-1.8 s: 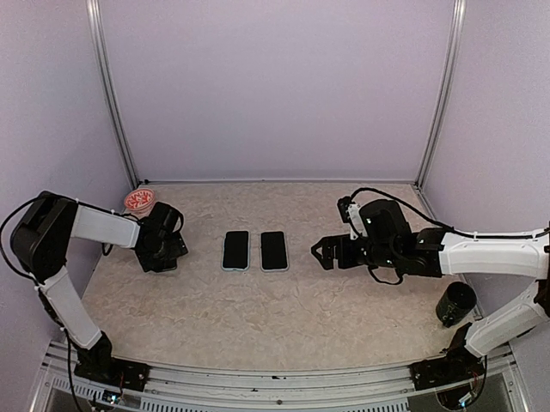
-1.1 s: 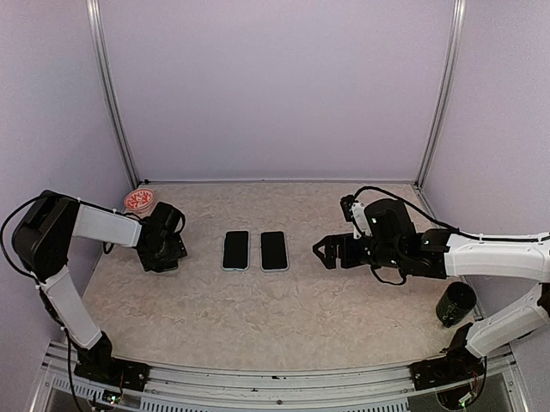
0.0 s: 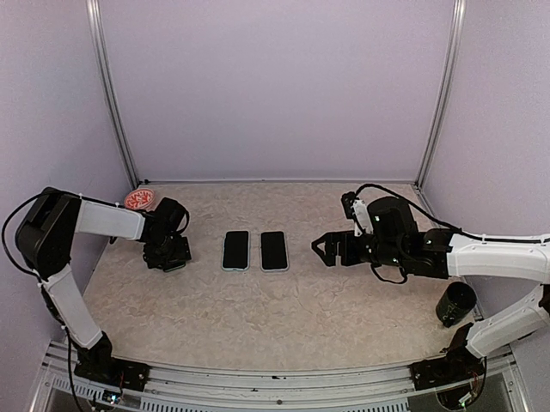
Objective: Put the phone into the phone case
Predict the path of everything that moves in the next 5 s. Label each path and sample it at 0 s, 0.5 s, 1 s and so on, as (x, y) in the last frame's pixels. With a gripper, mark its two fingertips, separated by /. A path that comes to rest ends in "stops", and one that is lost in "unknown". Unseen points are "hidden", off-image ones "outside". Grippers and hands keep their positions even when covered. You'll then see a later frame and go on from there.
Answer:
black phone with teal edge: (168, 254) (175, 263) (184, 274) (209, 294) (209, 294) (209, 294) (209, 294) (209, 294) (213, 298) (218, 316) (254, 316)
robot's left gripper: (160, 263)/(185, 257) (171, 271)/(195, 267) (174, 282)/(199, 280) (177, 300)/(202, 301) (178, 300)/(215, 299) (193, 292)/(228, 291) (191, 293)/(226, 291) (191, 294)/(224, 292) (197, 293)/(223, 292) (204, 308)/(231, 314) (247, 303)/(269, 318)
robot's right gripper: (314, 244)/(344, 241) (317, 240)/(346, 236) (319, 240)/(349, 236) (325, 237)/(356, 232) (326, 234)/(357, 228) (329, 231)/(360, 226) (327, 234)/(359, 227) (327, 234)/(358, 228) (327, 230)/(359, 223) (333, 221)/(365, 215) (357, 213)/(388, 213)

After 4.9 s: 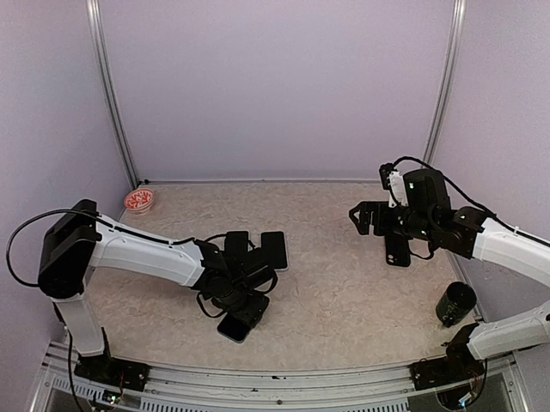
black phone with teal edge: (243, 318) (290, 313) (308, 317) stops
black phone case: (397, 246) (397, 246) (397, 246) (397, 246) (397, 246) (397, 246) (393, 243) (392, 224) (384, 224) stops
robot's left gripper: (235, 305)/(259, 319) (289, 296)/(305, 316) (307, 303)/(318, 326) (309, 302)/(322, 333) (307, 277)/(329, 306) (273, 267)/(304, 291) (267, 269)/(300, 289) (286, 252)/(322, 268) (317, 245)/(349, 258) (328, 249)/(363, 265) (354, 234)/(390, 243)
robot's right gripper: (351, 213)/(383, 212) (384, 214)/(414, 222) (397, 227)/(424, 240) (401, 239)/(424, 250) (402, 226)/(416, 231) (403, 237)/(412, 239) (404, 239)/(404, 239) (405, 217)/(405, 217) (394, 215)/(394, 215) (393, 215)/(393, 215) (398, 212)/(398, 212)

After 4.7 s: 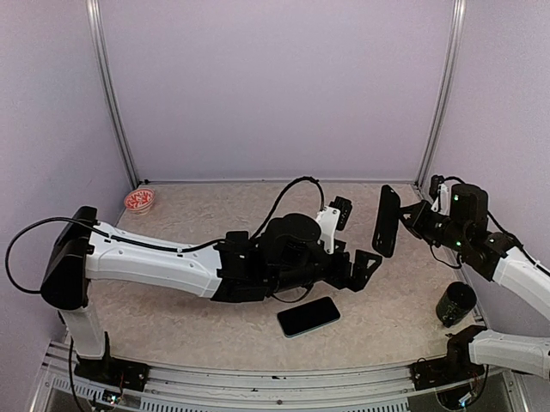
black phone case: (387, 221) (389, 223) (391, 224) (387, 231) (382, 236) (360, 243) (326, 256) (303, 281) (289, 303) (283, 309) (278, 309)
robot's left gripper: (345, 246)/(380, 260) (354, 227)/(387, 232) (363, 245)/(387, 248) (368, 251)/(381, 252) (371, 252)/(375, 253) (348, 265)/(351, 266) (310, 265)/(314, 267) (278, 299)/(281, 301) (269, 311)/(272, 313) (262, 316)/(265, 318) (257, 315)/(259, 318)
robot's right gripper: (398, 211)/(398, 211) (399, 212)/(399, 212) (401, 213)/(401, 213) (399, 220)/(399, 220) (396, 223)/(396, 223) (385, 222)/(400, 229) (364, 229)/(381, 225) (325, 261)/(333, 244) (307, 291)/(313, 274) (301, 291)/(304, 281) (297, 288)/(298, 285)

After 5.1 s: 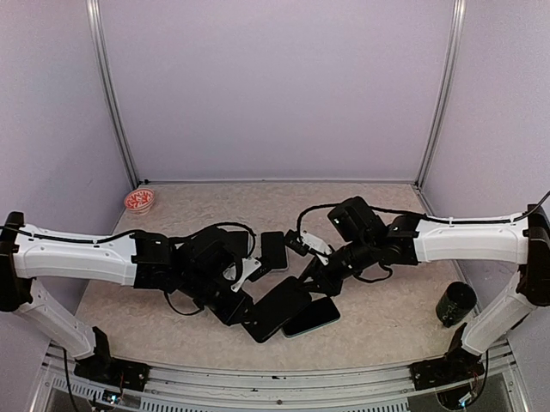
black phone case: (276, 309) (265, 307) (250, 313) (242, 319) (238, 322) stops
robot's left gripper: (254, 315)/(257, 318) (240, 299)/(262, 314) (196, 253)/(231, 260) (178, 253)/(213, 255) (158, 247)/(194, 242) (146, 251)/(180, 241) (169, 256)/(205, 252) (209, 267)/(247, 272) (246, 306)/(280, 324) (260, 315)/(292, 332) (255, 319)/(288, 336)
robot's right gripper: (295, 288)/(296, 287) (285, 291)/(286, 291) (268, 299)/(273, 297) (247, 305)/(265, 299) (247, 323)/(269, 294) (249, 336)/(265, 300) (267, 323)/(288, 290) (294, 298)/(322, 276) (310, 286)/(340, 271) (325, 279)/(354, 269) (324, 277)/(354, 268)

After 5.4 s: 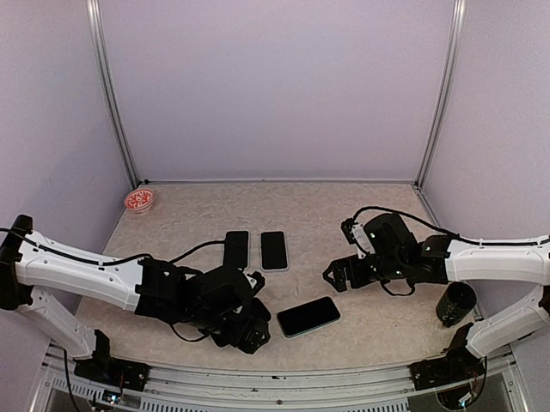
robot's left gripper: (235, 320)/(268, 339) (205, 324)/(239, 344) (190, 325)/(224, 348) (191, 320)/(225, 342) (176, 300)/(211, 317) (218, 290)/(252, 314) (274, 292)/(295, 328) (291, 291)/(309, 327) (290, 302)/(306, 336) stops
robot's right gripper: (325, 275)/(354, 266) (324, 272)/(353, 263) (324, 271)/(352, 262) (325, 276)/(353, 266) (323, 283)/(349, 271) (325, 293)/(351, 282) (328, 286)/(354, 280) (338, 276)/(364, 273) (347, 272)/(372, 271) stops

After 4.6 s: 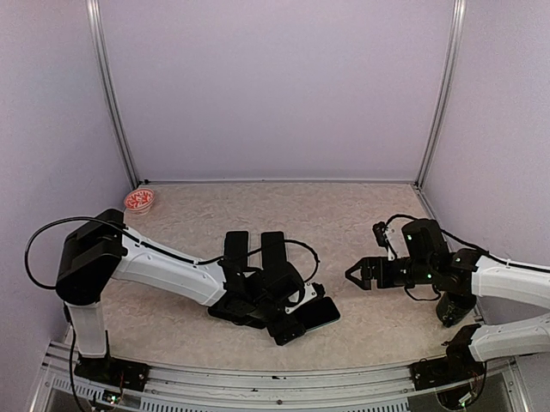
black phone with teal edge: (308, 317) (308, 317) (308, 317) (306, 316) (303, 314) (298, 313) (303, 313) (309, 314) (311, 314) stops
robot's left gripper: (286, 304)/(301, 334) (289, 305)/(304, 335) (295, 307)/(307, 333) (296, 307)/(308, 330) (289, 304)/(302, 327) (282, 302)/(295, 326) (288, 302)/(301, 327) (294, 303)/(307, 329) (296, 301)/(309, 329) (301, 299)/(313, 327) (301, 300)/(313, 328)
robot's right gripper: (347, 273)/(372, 272) (348, 275)/(372, 274) (348, 273)/(372, 273) (349, 279)/(373, 279) (341, 285)/(363, 286) (334, 293)/(354, 294) (327, 296)/(343, 297) (323, 296)/(331, 298) (321, 296)/(326, 300) (316, 304)/(321, 309) (315, 306)/(318, 310)

